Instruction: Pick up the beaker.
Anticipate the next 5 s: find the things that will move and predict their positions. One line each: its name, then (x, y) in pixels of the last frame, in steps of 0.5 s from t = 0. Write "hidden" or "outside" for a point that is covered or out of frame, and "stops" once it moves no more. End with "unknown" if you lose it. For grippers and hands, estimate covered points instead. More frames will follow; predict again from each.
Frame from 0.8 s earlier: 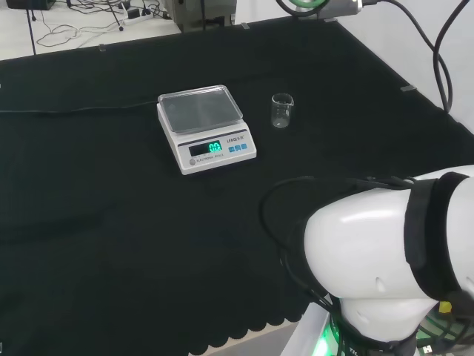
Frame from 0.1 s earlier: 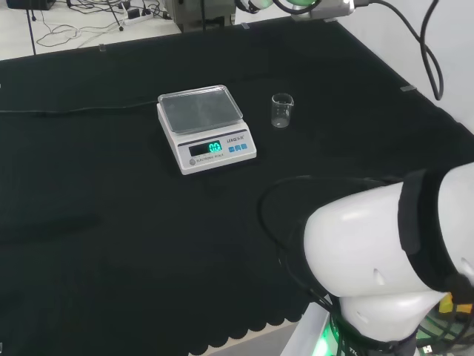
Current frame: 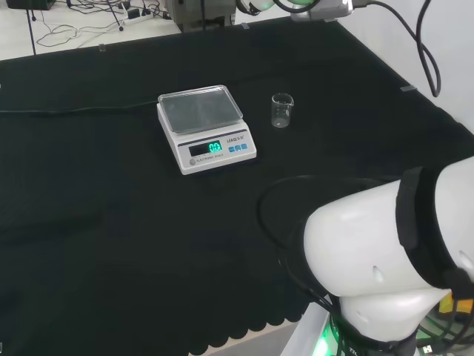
robot's hand: outside (251, 9) (256, 25) (269, 31) (270, 46) (268, 58) (273, 61) (269, 75) (269, 88) (270, 97) (278, 102)

